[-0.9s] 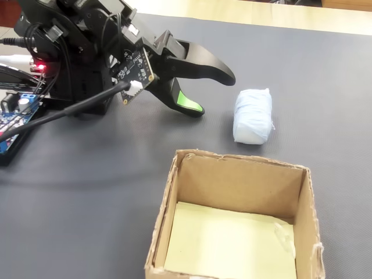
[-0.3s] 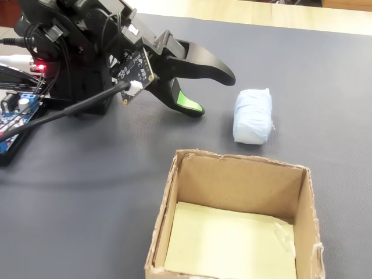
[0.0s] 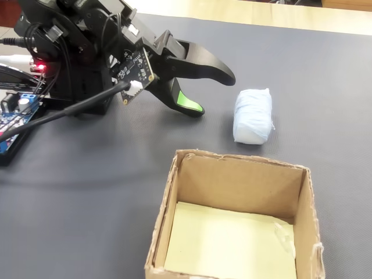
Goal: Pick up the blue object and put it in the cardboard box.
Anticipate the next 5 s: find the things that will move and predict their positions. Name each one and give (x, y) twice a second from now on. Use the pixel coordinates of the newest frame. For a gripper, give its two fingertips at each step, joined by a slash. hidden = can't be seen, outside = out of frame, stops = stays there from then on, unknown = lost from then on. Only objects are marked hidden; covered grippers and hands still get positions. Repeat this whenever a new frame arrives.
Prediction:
light blue yarn spool: (253, 117) (253, 117) (253, 117) (253, 117) (253, 117) (253, 118) (253, 119) (253, 117) (249, 108) (230, 126) (217, 235)
black robot gripper: (202, 113)/(232, 82) (202, 113)/(232, 82) (202, 113)/(232, 82) (207, 108)/(238, 77) (229, 92)/(262, 62) (233, 104)/(267, 83) (237, 116)/(273, 104) (242, 125)/(276, 118) (251, 122)/(272, 105) (235, 138)/(253, 124) (245, 138)/(269, 112)

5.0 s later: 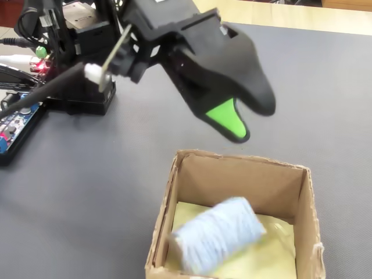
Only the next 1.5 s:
black robot gripper: (245, 138)/(269, 112) (244, 87)/(276, 48) (199, 118)/(233, 92) (200, 118)/(231, 89)

